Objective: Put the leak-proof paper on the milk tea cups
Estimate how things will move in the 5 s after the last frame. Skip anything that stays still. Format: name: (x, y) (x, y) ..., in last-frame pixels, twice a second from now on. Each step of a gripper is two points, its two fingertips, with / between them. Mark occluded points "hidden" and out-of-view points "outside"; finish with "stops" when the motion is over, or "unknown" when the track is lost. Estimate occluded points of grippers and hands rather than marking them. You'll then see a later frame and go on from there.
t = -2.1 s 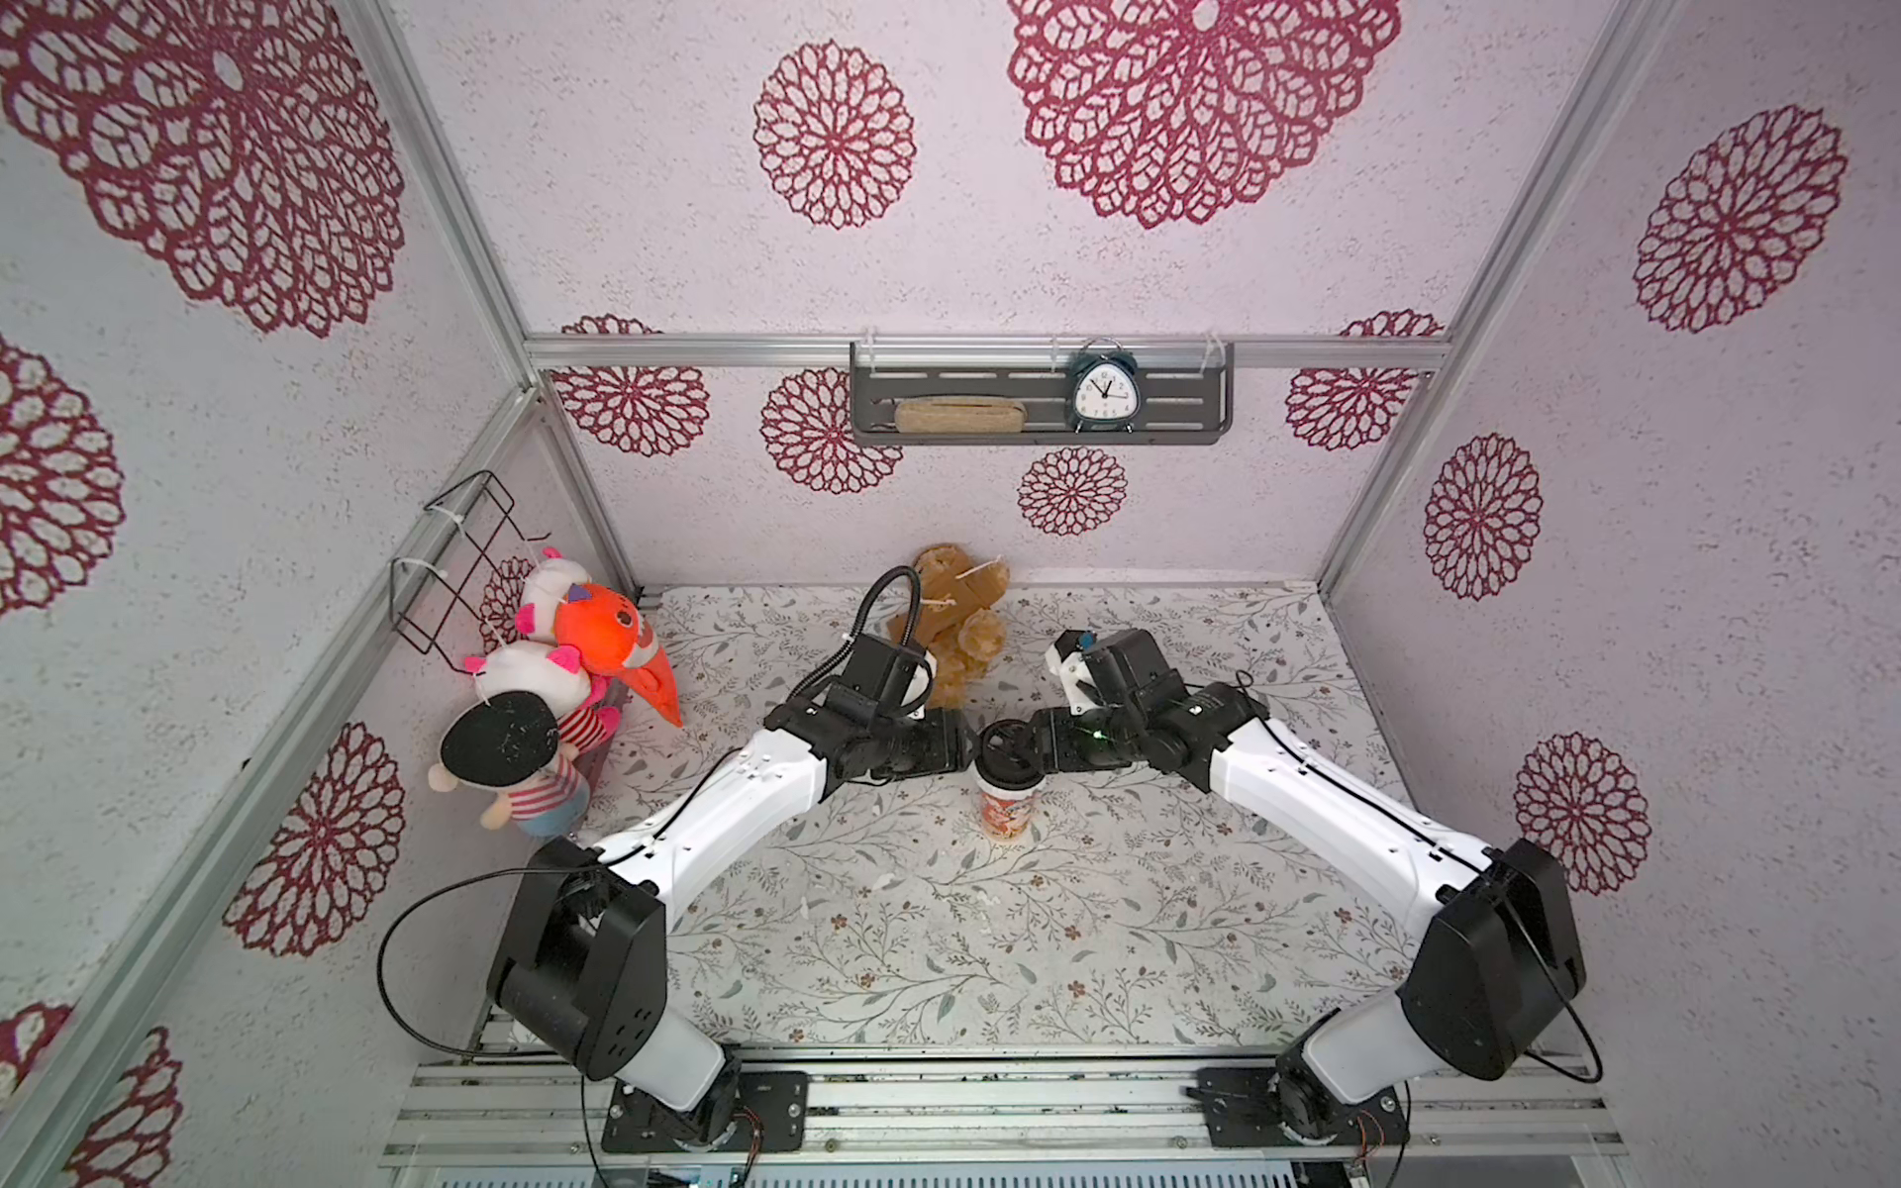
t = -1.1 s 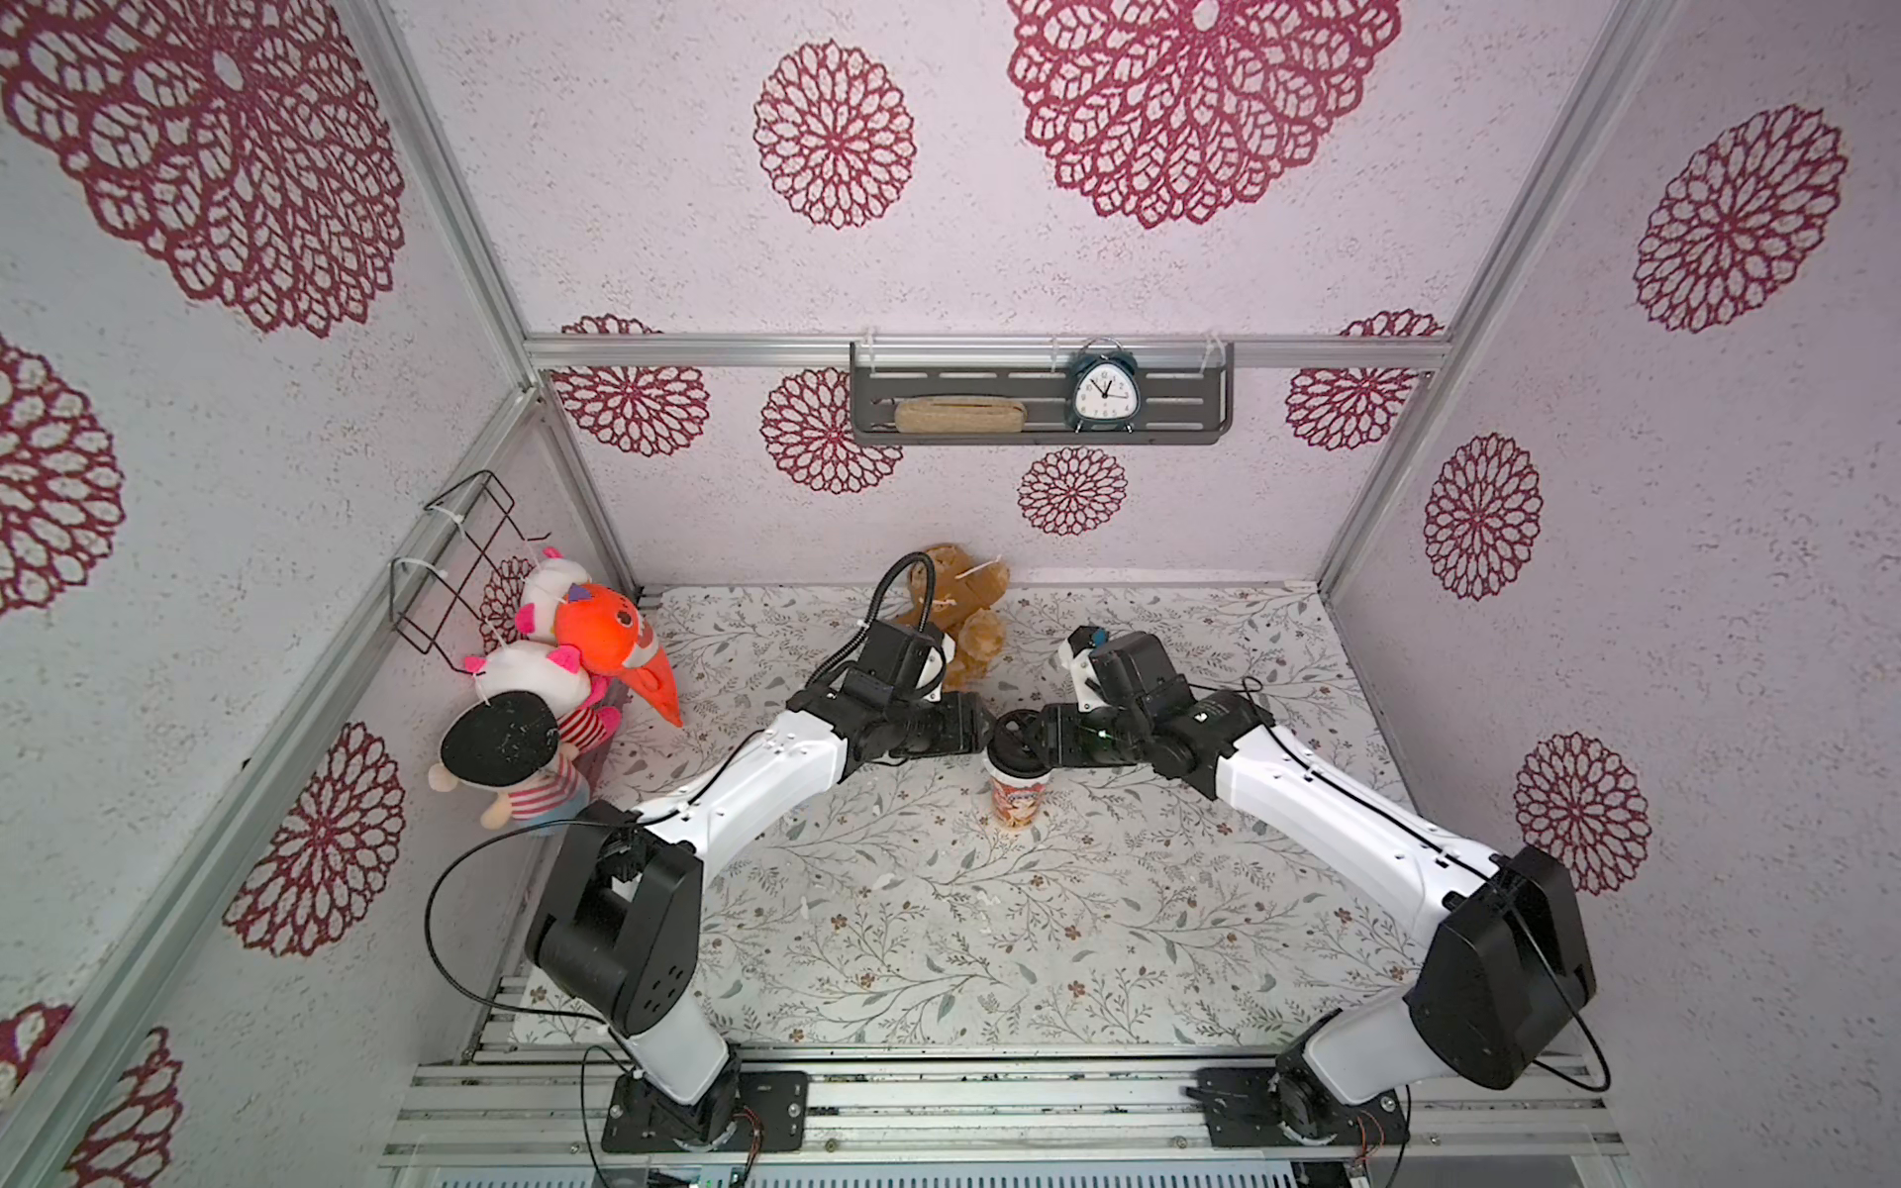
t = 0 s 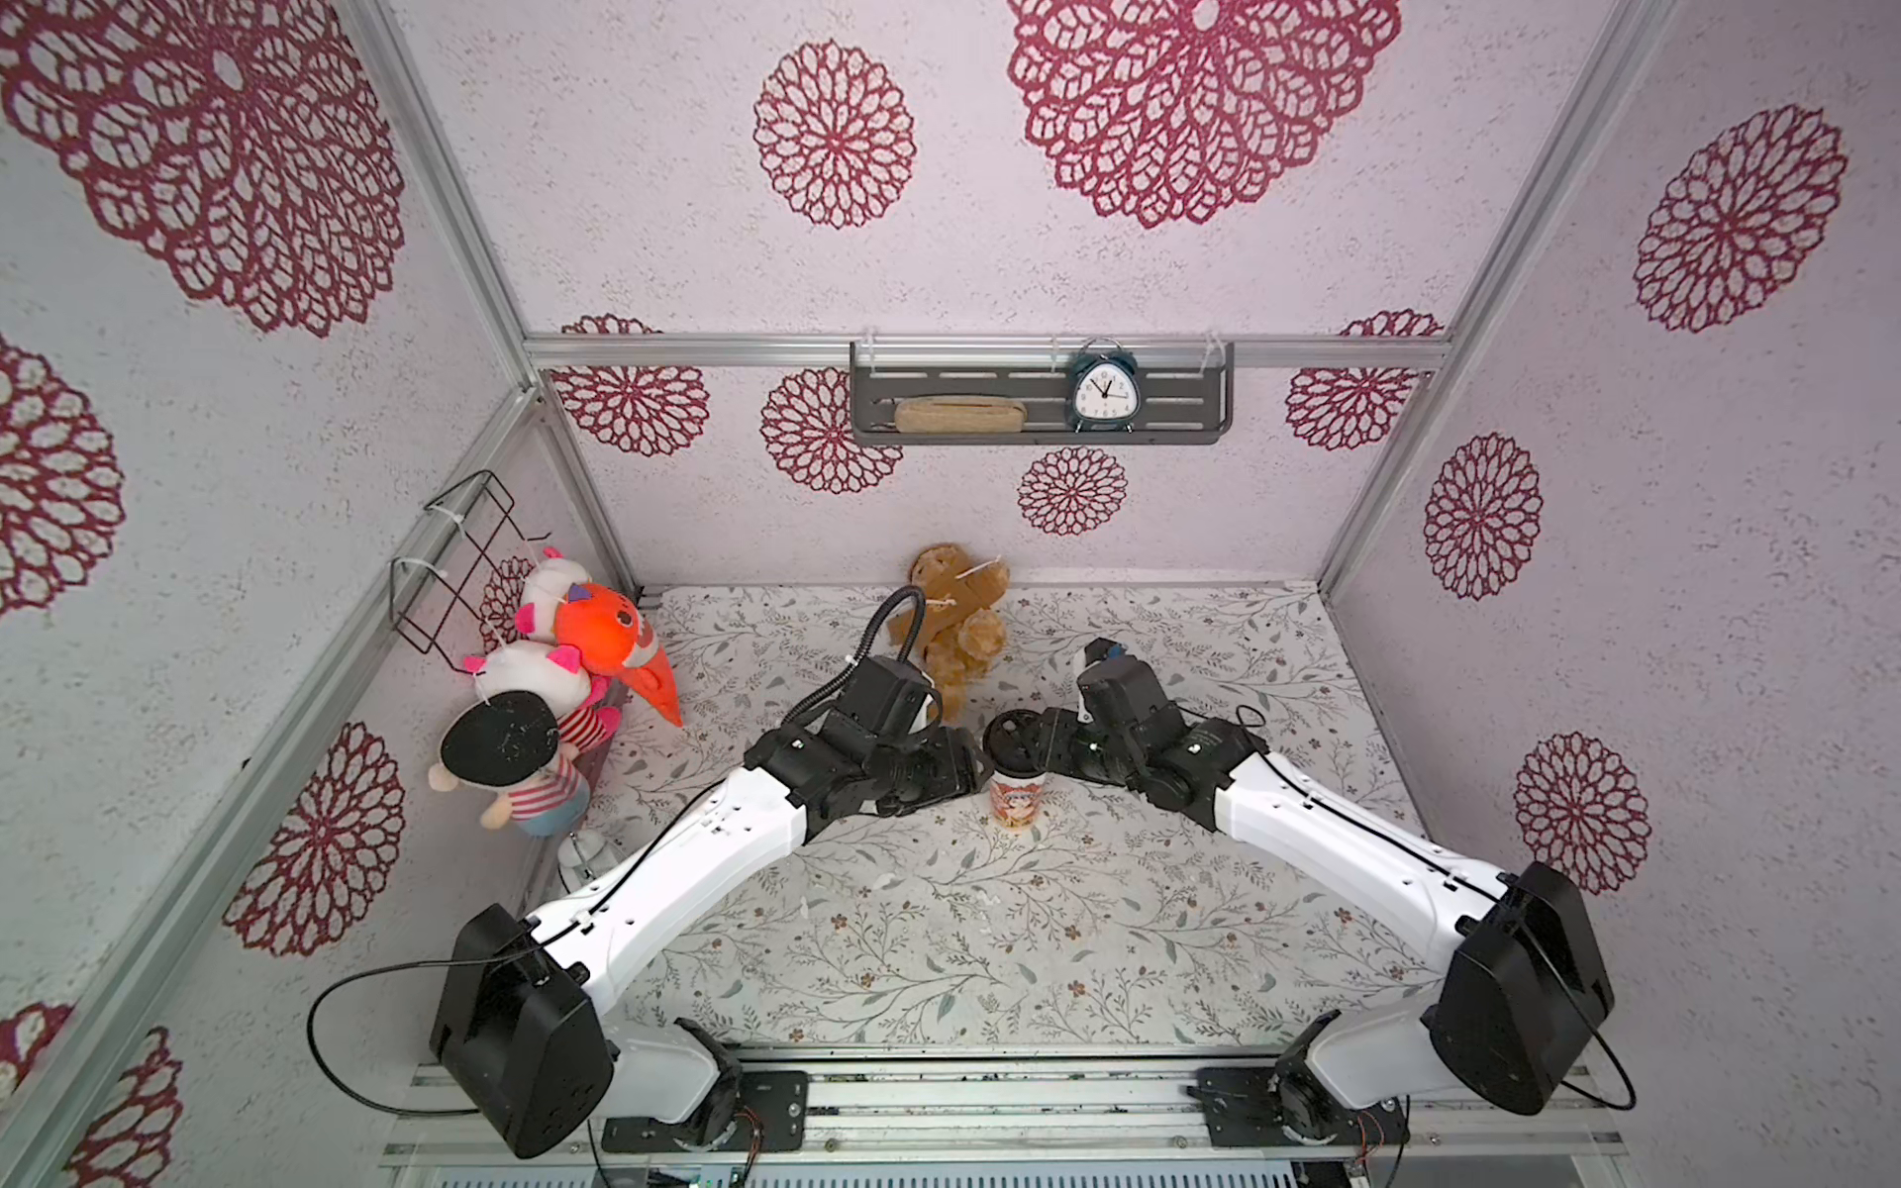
robot's left gripper: (947, 782)/(991, 767) (961, 785)/(997, 759) (968, 777)/(1001, 751) (976, 775)/(1001, 754) (964, 788)/(989, 768) (969, 785)/(995, 764) (975, 775)/(1001, 754) stops

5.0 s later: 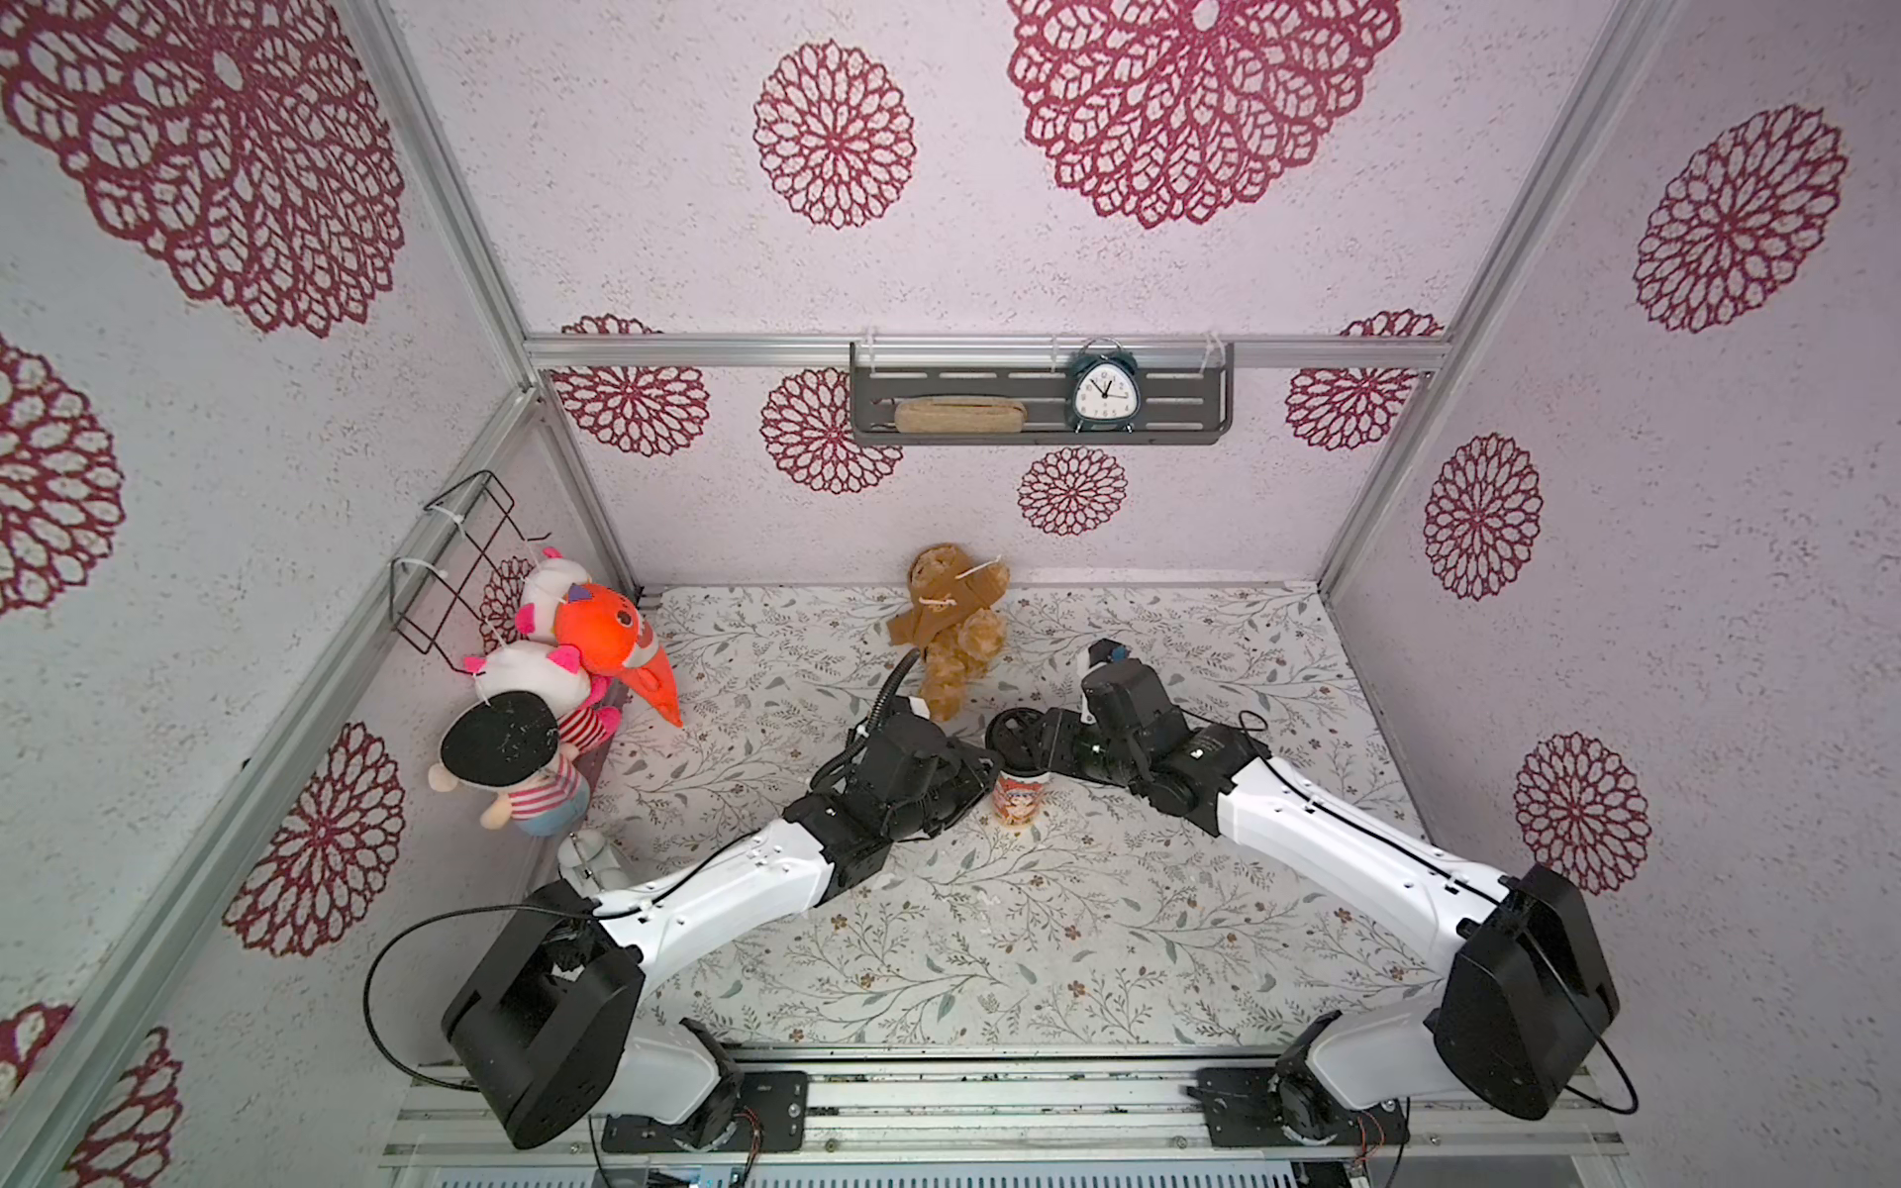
robot's left gripper: (988, 776)/(999, 765) (977, 771)/(995, 754) (957, 739)/(996, 717) (981, 758)/(1021, 736) (988, 753)/(1021, 732) (996, 749)/(1028, 731) stops
robot's right gripper: (1028, 741)/(1058, 748) (1029, 740)/(1059, 747) (1028, 738)/(1058, 745) (1027, 737)/(1057, 745) (1028, 737)/(1063, 746) (1050, 739)/(1097, 747) (1085, 756)/(1124, 759) (1082, 732)/(1116, 735) (1074, 731)/(1106, 734) (1070, 724)/(1099, 727) (1066, 731)/(1080, 733)

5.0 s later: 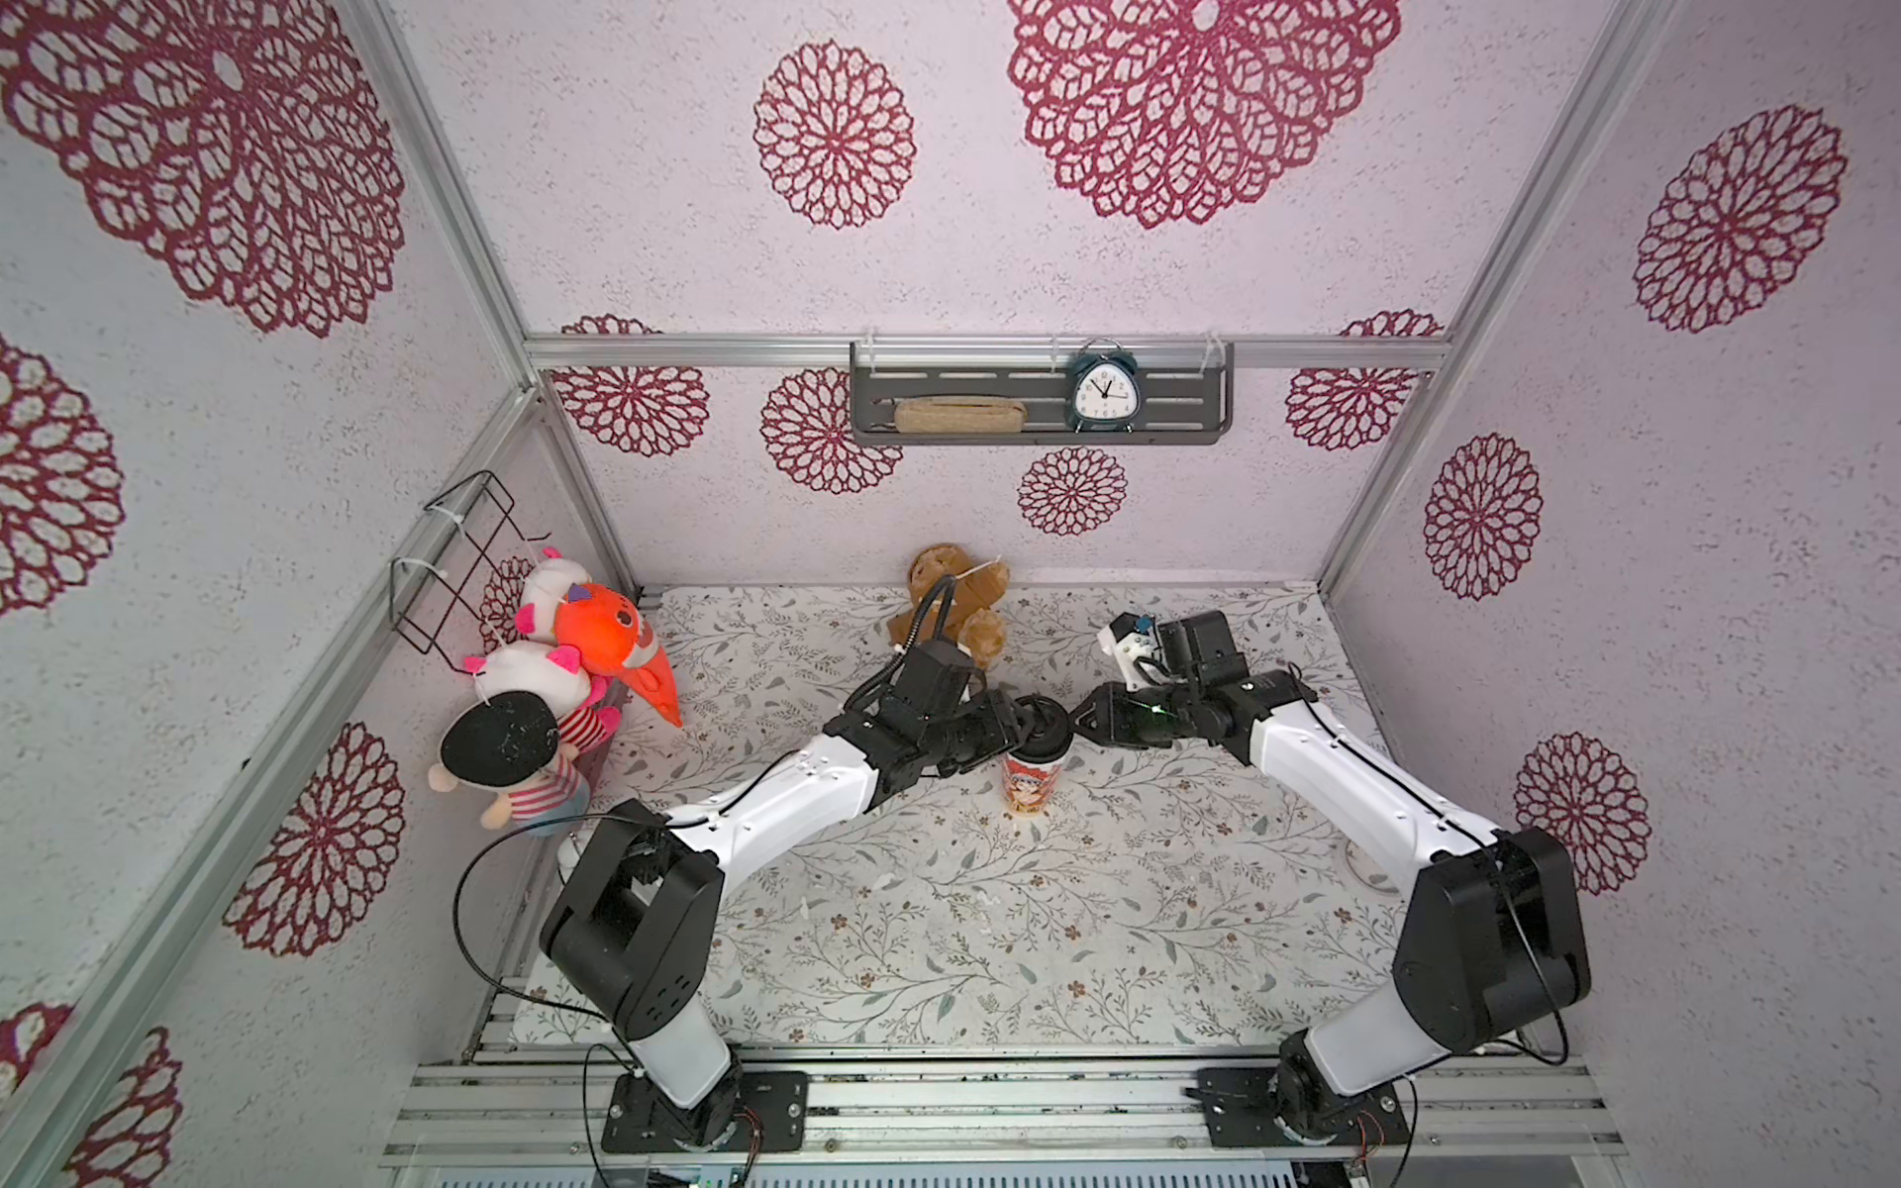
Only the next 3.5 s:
robot's left gripper: (998, 741)/(1028, 725) (999, 739)/(1030, 723) (996, 733)/(1032, 717) (972, 734)/(1040, 711) (964, 683)/(1037, 668) (652, 748)/(736, 727) (641, 757)/(716, 734) (635, 747)/(708, 722)
robot's right gripper: (1065, 732)/(1079, 734) (1066, 721)/(1079, 724) (1076, 679)/(1100, 684) (1090, 694)/(1117, 699) (1116, 699)/(1146, 704) (1227, 814)/(1281, 821) (1233, 776)/(1288, 783) (1232, 744)/(1309, 756)

